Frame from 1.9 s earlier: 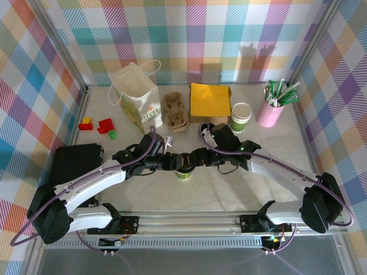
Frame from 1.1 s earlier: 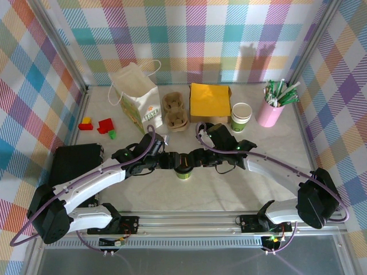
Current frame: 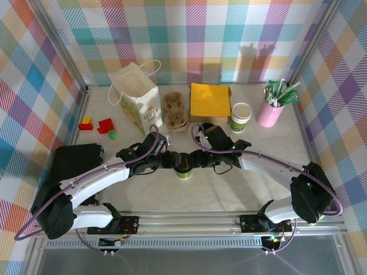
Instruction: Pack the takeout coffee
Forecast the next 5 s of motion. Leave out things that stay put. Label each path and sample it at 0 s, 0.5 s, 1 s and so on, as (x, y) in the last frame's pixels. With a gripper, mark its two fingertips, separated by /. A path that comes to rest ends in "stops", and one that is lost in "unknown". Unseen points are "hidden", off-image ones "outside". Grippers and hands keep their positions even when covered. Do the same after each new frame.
green coffee cup with black lid: (183, 166) (183, 166) (184, 166) (184, 167) (184, 167) (184, 167) (184, 167) (200, 160) (225, 148) (250, 140) (264, 134)
robot's left gripper: (170, 159)/(178, 159) (171, 159)/(178, 159) (169, 154)/(181, 155) (140, 149)/(154, 147) (133, 151)/(148, 149) (133, 151)/(148, 149) (132, 151)/(148, 149) (130, 151)/(146, 148) (129, 152)/(145, 150) stops
robot's right gripper: (188, 164)/(196, 163) (189, 162)/(196, 162) (188, 153)/(199, 151) (183, 161)/(198, 155) (179, 166)/(194, 158) (176, 166)/(191, 158) (177, 167)/(192, 159) (184, 164)/(198, 157) (220, 145)/(235, 142) (245, 134)/(261, 135) (259, 126)/(275, 130)

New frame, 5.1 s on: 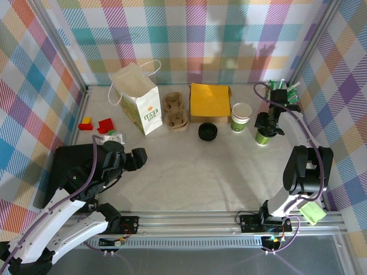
brown pulp cup carrier: (175, 110) (175, 110) (175, 110) (175, 110) (175, 110) (175, 110) (175, 109) (176, 107) (181, 104) (193, 100) (193, 118)
robot's left gripper: (127, 154)/(143, 151) (128, 153)/(144, 151) (136, 148)/(152, 145) (164, 137)/(176, 135) (168, 127)/(177, 124) (165, 124)/(172, 122) (166, 123)/(169, 122) (169, 120)/(169, 120) (174, 113)/(174, 113) (180, 107)/(180, 107) (181, 129)/(181, 129)
robot's right gripper: (261, 125)/(276, 129) (263, 119)/(281, 125) (260, 104)/(280, 112) (245, 114)/(258, 121) (218, 128)/(232, 131) (213, 131)/(228, 132) (213, 131)/(228, 132) (213, 131)/(229, 132) (214, 131)/(230, 132) (216, 123)/(231, 122) (202, 128)/(218, 122)

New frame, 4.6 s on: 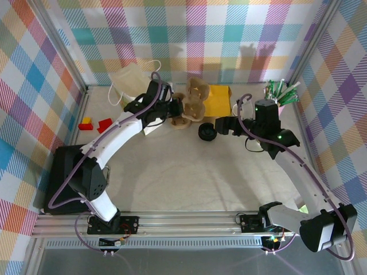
brown pulp cup carrier: (195, 100) (192, 123) (190, 141) (189, 143) (190, 143) (192, 145) (195, 147) (196, 147) (199, 148) (200, 146) (205, 144)
printed white paper bag: (137, 100) (137, 100) (137, 100) (137, 100) (137, 100) (137, 100) (137, 100) (138, 100) (141, 103) (146, 116) (152, 135)
robot's left gripper: (181, 108)/(181, 108) (179, 134)/(179, 134) (175, 142)/(175, 142) (175, 143)/(175, 143) (172, 142)/(177, 143) (133, 109)/(147, 105) (121, 100)/(133, 93) (122, 96)/(130, 91) (128, 96)/(128, 96) (127, 110)/(127, 110) (129, 133)/(129, 133)
robot's right gripper: (215, 122)/(230, 121) (198, 133)/(213, 125) (191, 144)/(203, 136) (190, 145)/(200, 138) (192, 142)/(198, 138) (195, 145)/(201, 141) (197, 145)/(203, 141) (199, 146)/(205, 142) (201, 147)/(207, 143) (202, 144)/(209, 140) (205, 143)/(211, 138)

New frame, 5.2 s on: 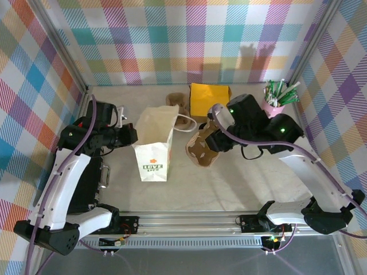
brown pulp cup carrier: (206, 143) (206, 144) (191, 145) (191, 144) (190, 144) (190, 144) (190, 146) stops
printed white paper bag: (155, 142) (175, 157) (184, 158) (186, 158) (187, 158) (187, 158) (187, 157) (187, 156) (188, 156) (189, 154) (191, 154)
robot's left gripper: (136, 137)/(136, 137) (157, 146)/(157, 146) (165, 144)/(165, 144) (168, 144)/(168, 144) (169, 145)/(170, 145) (171, 145)/(171, 145) (171, 145)/(171, 145) (172, 144)/(172, 145) (171, 145)/(172, 146) (168, 146)/(174, 153) (163, 153)/(170, 161)
robot's right gripper: (207, 141)/(214, 136) (204, 142)/(209, 136) (191, 147)/(194, 142) (186, 147)/(191, 144) (194, 144)/(199, 140) (191, 142)/(196, 139) (193, 145)/(199, 142) (196, 150)/(202, 146) (197, 151)/(203, 147) (197, 148)/(203, 145) (198, 146)/(204, 143)

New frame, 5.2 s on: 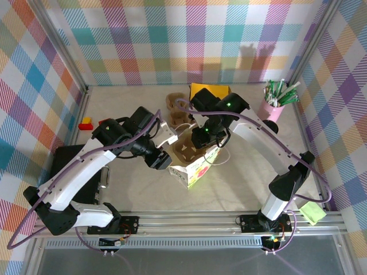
brown pulp cup carrier: (193, 147) (193, 149) (192, 152) (191, 153) (190, 155) (190, 157) stops
robot's left gripper: (162, 154)/(169, 163) (163, 142)/(173, 152) (161, 138)/(171, 146) (164, 141)/(173, 148) (166, 142)/(175, 148) (166, 143)/(175, 149) (166, 143)/(175, 149) (164, 138)/(173, 144) (171, 126)/(180, 129) (191, 138)/(198, 140) (190, 146)/(193, 147)
robot's right gripper: (198, 144)/(205, 142) (199, 148)/(204, 145) (197, 151)/(202, 147) (196, 151)/(201, 146) (192, 153)/(197, 148) (193, 157)/(197, 151) (189, 156)/(197, 146) (185, 142)/(198, 130) (207, 125)/(224, 123) (205, 131)/(218, 134) (207, 133)/(216, 136)

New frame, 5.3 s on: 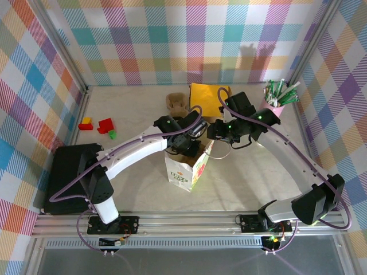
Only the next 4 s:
robot's left gripper: (190, 151)/(192, 152) (190, 156)/(191, 157) (188, 163)/(188, 163) (189, 163)/(189, 163) (191, 161)/(191, 161) (187, 167)/(187, 167) (186, 173)/(186, 173) (186, 176)/(186, 176) (186, 176)/(186, 176)

